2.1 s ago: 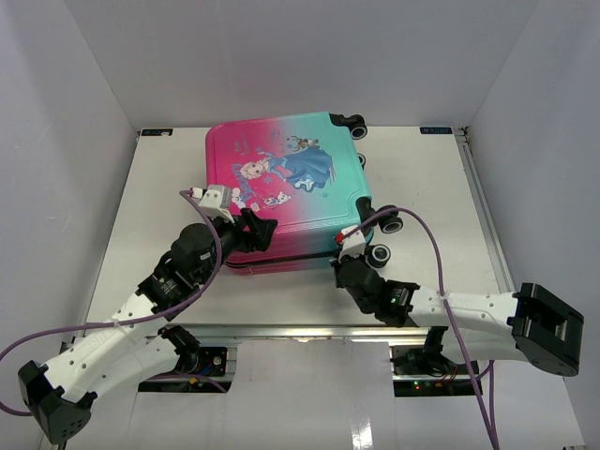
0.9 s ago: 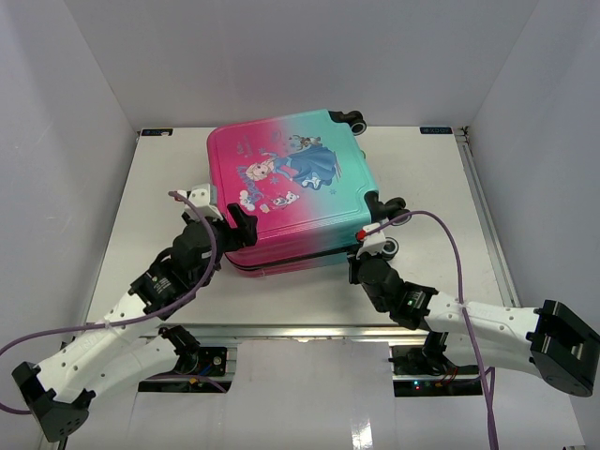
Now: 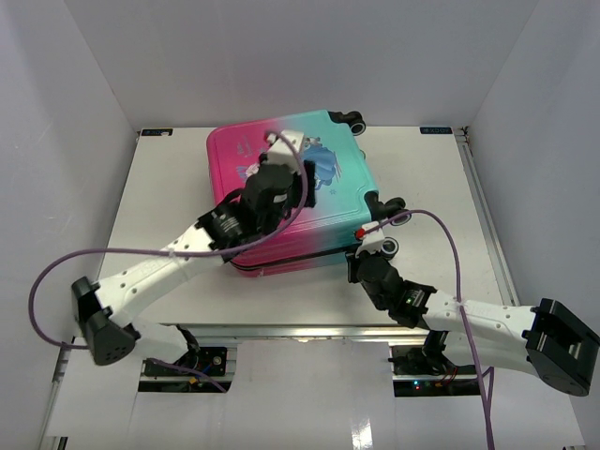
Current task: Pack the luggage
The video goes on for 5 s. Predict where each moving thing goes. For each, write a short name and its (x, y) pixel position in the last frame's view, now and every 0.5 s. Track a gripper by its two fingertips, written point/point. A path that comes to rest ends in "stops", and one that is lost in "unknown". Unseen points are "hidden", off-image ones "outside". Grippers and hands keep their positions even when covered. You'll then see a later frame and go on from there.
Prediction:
pink and teal princess suitcase: (295, 190) (295, 190) (296, 189) (299, 186) (300, 186) (300, 186) (300, 186) (293, 183) (292, 180) (300, 178) (300, 178)
robot's left gripper: (292, 174)/(317, 179) (321, 202)/(344, 208) (231, 240)/(257, 238) (234, 239)/(255, 231) (247, 269)/(270, 269) (256, 262)/(277, 261) (263, 262)/(271, 261) (239, 252)/(239, 252) (221, 241)/(221, 241) (193, 207)/(220, 197) (332, 144)/(358, 152)
robot's right gripper: (347, 252)/(347, 252) (346, 252)/(346, 252) (345, 252)/(345, 252) (347, 250)/(347, 250) (346, 249)/(346, 249) (346, 249)/(346, 249) (346, 249)/(346, 249) (349, 247)/(349, 247) (364, 239)/(364, 239) (370, 238)/(370, 238) (369, 238)/(369, 238)

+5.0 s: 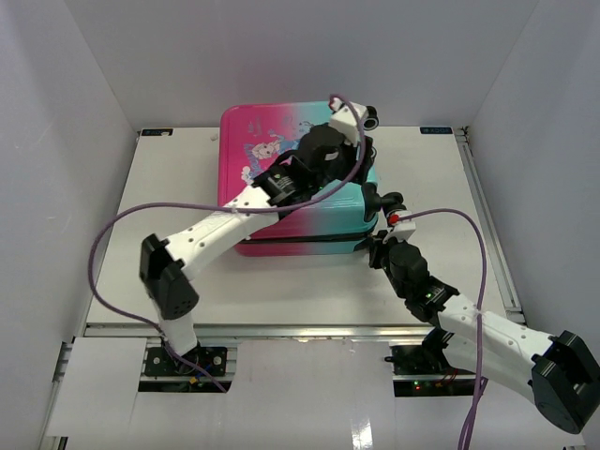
robot's left gripper: (348, 151)/(370, 160) (384, 173)/(400, 182) (360, 179)/(367, 182) (364, 174)/(380, 193) (392, 175)/(397, 197) (383, 187)/(384, 214) (394, 195)/(394, 219) (399, 201)/(401, 211) (374, 204)/(377, 209) (326, 188)/(326, 188) (311, 180)/(311, 180)
robot's right gripper: (369, 239)/(369, 239) (370, 239)/(370, 239) (371, 239)/(371, 239) (371, 239)/(371, 239) (372, 240)/(372, 240) (372, 241)/(372, 241) (374, 243)/(374, 243) (375, 243)/(375, 243) (377, 240)/(377, 240) (378, 235)/(378, 235) (383, 227)/(383, 227)

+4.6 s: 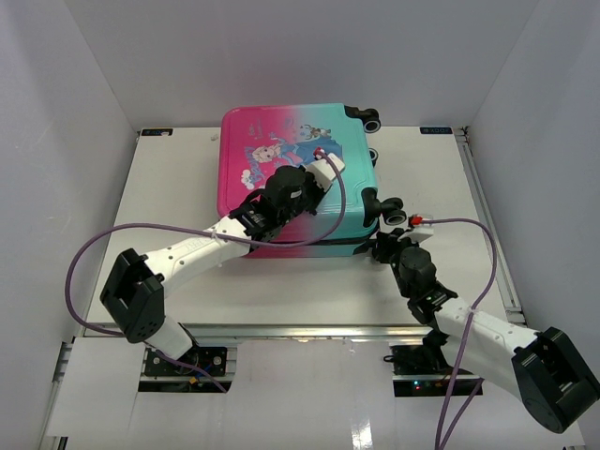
pink and teal princess suitcase: (300, 181) (300, 181) (300, 180) (301, 179) (301, 178) (299, 178) (298, 178) (291, 179) (279, 181) (271, 181) (271, 181)
robot's left gripper: (323, 187)/(323, 187) (309, 179)/(309, 179) (305, 177)/(305, 177) (301, 175)/(301, 175) (304, 173)/(304, 173) (385, 179)/(391, 191) (384, 160)/(387, 162) (383, 185)/(383, 185) (356, 209)/(356, 209) (335, 214)/(335, 214) (329, 209)/(329, 209)
robot's right gripper: (380, 232)/(380, 232) (381, 224)/(381, 224) (382, 215)/(382, 215) (381, 210)/(381, 210) (378, 210)/(378, 210) (374, 213)/(374, 213) (375, 214)/(375, 214) (370, 219)/(370, 219) (352, 232)/(352, 232) (349, 210)/(349, 210) (347, 208)/(347, 208)

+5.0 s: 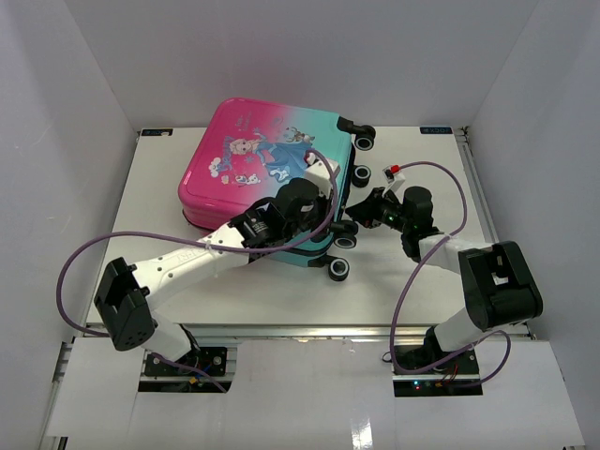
pink and teal princess suitcase: (271, 181) (271, 181) (269, 181) (251, 184) (239, 185) stops
robot's left gripper: (329, 210)/(329, 210) (331, 203)/(340, 206) (347, 210)/(347, 210) (298, 239)/(300, 239) (248, 230)/(270, 231) (218, 220)/(243, 217) (197, 250)/(226, 242) (212, 254)/(239, 245) (215, 249)/(235, 241) (218, 246)/(237, 238) (219, 246)/(236, 237)
robot's right gripper: (347, 208)/(347, 208) (348, 209)/(348, 209) (347, 213)/(347, 213) (319, 235)/(319, 235) (313, 235)/(313, 235) (303, 235)/(308, 232) (303, 238)/(315, 230) (307, 245)/(322, 235) (276, 255)/(293, 241) (260, 251)/(277, 240) (252, 252)/(267, 241)

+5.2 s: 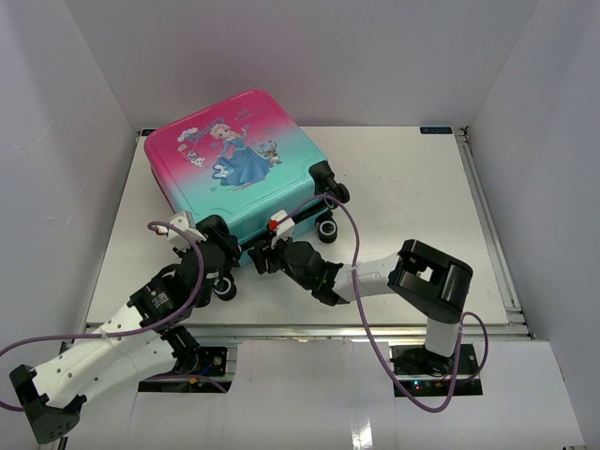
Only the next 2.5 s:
robot's left gripper: (219, 246)/(236, 237) (218, 246)/(235, 237) (211, 250)/(226, 240) (202, 257)/(212, 246) (186, 248)/(186, 248) (207, 235)/(222, 227)
robot's right gripper: (249, 249)/(264, 239) (258, 240)/(258, 240) (289, 227)/(289, 227) (327, 209)/(327, 209) (335, 202)/(335, 202) (333, 200)/(333, 200)

